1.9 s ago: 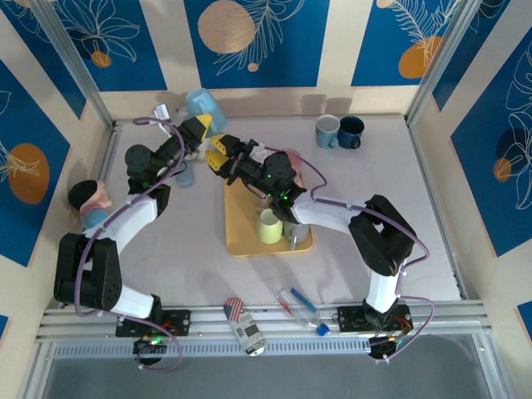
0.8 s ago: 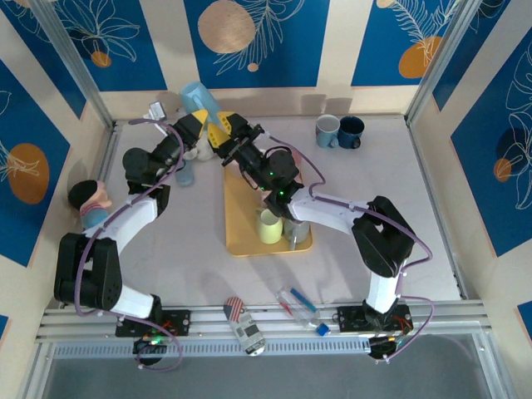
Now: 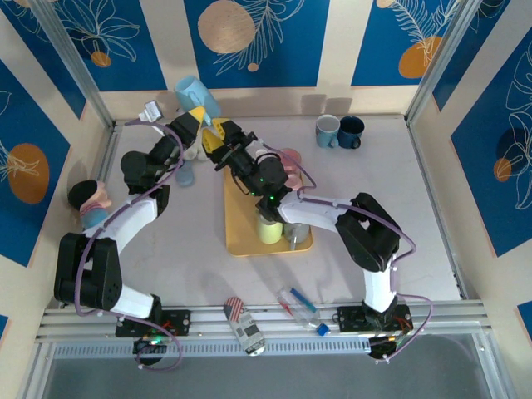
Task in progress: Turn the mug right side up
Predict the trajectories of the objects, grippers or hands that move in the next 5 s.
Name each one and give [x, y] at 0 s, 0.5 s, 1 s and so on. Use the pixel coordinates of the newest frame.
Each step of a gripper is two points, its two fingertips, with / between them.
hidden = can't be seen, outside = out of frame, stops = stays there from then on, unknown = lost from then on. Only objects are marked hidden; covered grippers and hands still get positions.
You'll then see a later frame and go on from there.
light blue mug: [198, 99] [197, 97] [194, 93] [193, 94] [196, 99] [201, 99] [202, 101] [214, 100] [245, 95] [291, 108] [338, 117]
robot's left gripper: [201, 108]/[201, 108] [201, 108]/[201, 108] [201, 106]/[201, 106] [199, 112]/[199, 112] [205, 116]/[204, 117] [204, 120]/[204, 122] [209, 137]/[213, 139] [210, 149]/[217, 149] [209, 155]/[218, 157] [209, 163]/[221, 166] [218, 168]/[230, 171]
robot's right gripper: [214, 120]/[205, 130] [213, 114]/[205, 122] [211, 111]/[204, 117] [211, 111]/[210, 112] [217, 111]/[216, 112] [227, 105]/[227, 106] [221, 116]/[221, 116] [227, 119]/[228, 119] [260, 117]/[261, 116] [297, 127]/[299, 126] [343, 129]/[345, 129]

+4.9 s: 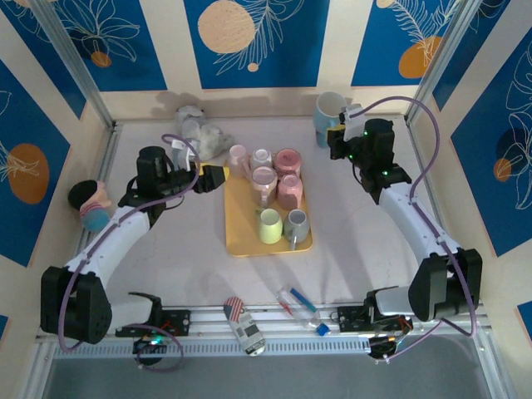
light blue mug: [329, 113] [371, 131] [389, 134] [383, 130] [379, 127] stops
robot's left gripper: [217, 167]/[229, 170] [218, 170]/[231, 173] [221, 173]/[234, 177] [222, 173]/[235, 177] [222, 172]/[235, 176] [222, 173]/[235, 177] [222, 173]/[235, 177] [219, 175]/[233, 180] [220, 184]/[234, 192] [262, 213]/[277, 221] [286, 223]/[300, 227]
robot's right gripper: [331, 129]/[333, 128] [367, 141]/[368, 141] [383, 144]/[385, 144] [378, 137]/[379, 137] [376, 135]/[377, 135] [373, 135]/[375, 135] [367, 132]/[379, 132] [380, 116]/[395, 117] [334, 163]/[347, 164] [332, 188]/[344, 193] [337, 192]/[348, 198]

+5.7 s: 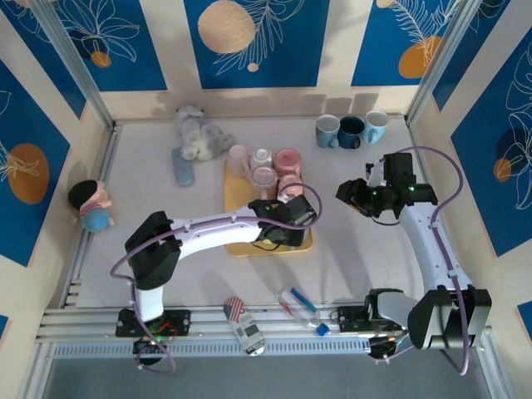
gray mug: [296, 227] [296, 227] hidden hidden hidden hidden [303, 204] [291, 173] [230, 148] [204, 139] [190, 132]
robot's left gripper: [285, 235]/[297, 237] [289, 236]/[300, 238] [291, 238]/[298, 239] [286, 234]/[295, 236] [286, 231]/[290, 232] [292, 233]/[295, 234] [301, 222]/[304, 223] [288, 196]/[291, 197] [224, 165]/[226, 165] [199, 153]/[200, 153] [189, 150]/[190, 149]
robot's right gripper: [338, 195]/[348, 202] [339, 196]/[349, 202] [340, 195]/[350, 202] [340, 195]/[349, 202] [340, 194]/[350, 202] [340, 194]/[350, 201] [342, 191]/[351, 197] [338, 186]/[346, 193] [314, 180]/[317, 184] [273, 170]/[275, 175] [255, 164]/[257, 170]

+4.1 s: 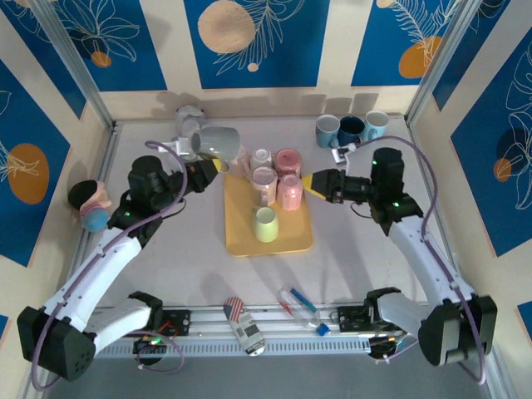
gray mug: [216, 144] [201, 137] [187, 131] [184, 126] [189, 128] [190, 126] [190, 122] [191, 121] [192, 123] [193, 124] [212, 117]
robot's left gripper: [216, 162]/[218, 161] [197, 153]/[197, 152] [189, 149]/[189, 148] [190, 144]/[190, 143] [193, 145]/[193, 144] [194, 142]/[194, 141] [194, 137]/[194, 135] [196, 136]/[196, 135] [197, 139]/[197, 137] [199, 146]/[197, 141] [196, 162]/[201, 157]
robot's right gripper: [303, 181]/[305, 184] [269, 170]/[271, 174] [253, 162]/[256, 169] [242, 153]/[245, 162] [220, 144]/[223, 153] [213, 141]/[217, 152] [209, 139]/[213, 150] [201, 140]/[203, 149] [199, 139]/[201, 144] [200, 140]/[201, 142] [218, 135]/[220, 137]

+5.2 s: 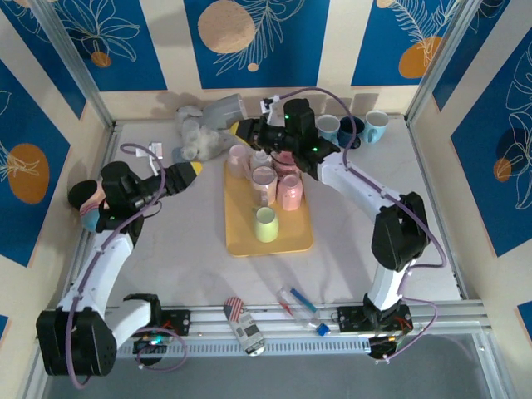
gray mug: [224, 113] [270, 122] [316, 131] [327, 139] [329, 147] [329, 151] stops
robot's left gripper: [193, 168]/[200, 165] [189, 174]/[200, 175] [203, 179]/[215, 184] [209, 181]/[225, 185] [214, 188]/[230, 193] [219, 192]/[234, 198] [220, 193]/[234, 199] [218, 191]/[233, 197] [220, 197]/[234, 199] stops
robot's right gripper: [231, 131]/[233, 132] [267, 140]/[269, 141] [320, 146]/[323, 146] [342, 157]/[345, 157] [336, 163]/[339, 162] [334, 161]/[337, 160] [332, 163]/[336, 162] [328, 156]/[343, 156] [285, 205]/[299, 216] [267, 220]/[279, 235] [261, 215]/[271, 230]

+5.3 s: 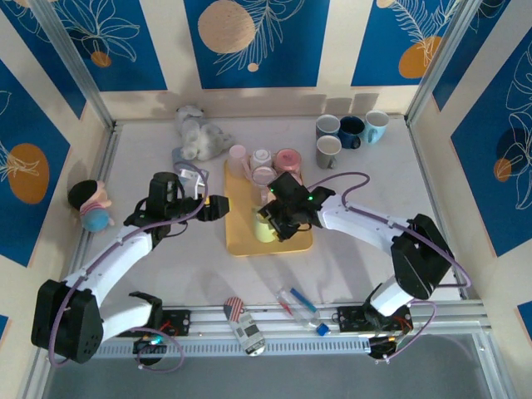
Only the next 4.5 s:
robot's left gripper: [218, 200]/[232, 202] [215, 203]/[230, 205] [217, 210]/[232, 213] [224, 201]/[236, 213] [243, 213]/[247, 231] [243, 218]/[246, 235] [250, 222]/[251, 232] [256, 216]/[257, 228] [259, 226]/[259, 230] [256, 228]/[257, 231]
robot's right gripper: [264, 217]/[274, 231] [268, 217]/[279, 224] [271, 222]/[282, 221] [275, 187]/[285, 187] [296, 182]/[305, 185] [299, 183]/[309, 187] [304, 181]/[312, 185] [307, 177]/[314, 181] [313, 177]/[320, 181] [317, 180]/[324, 183]

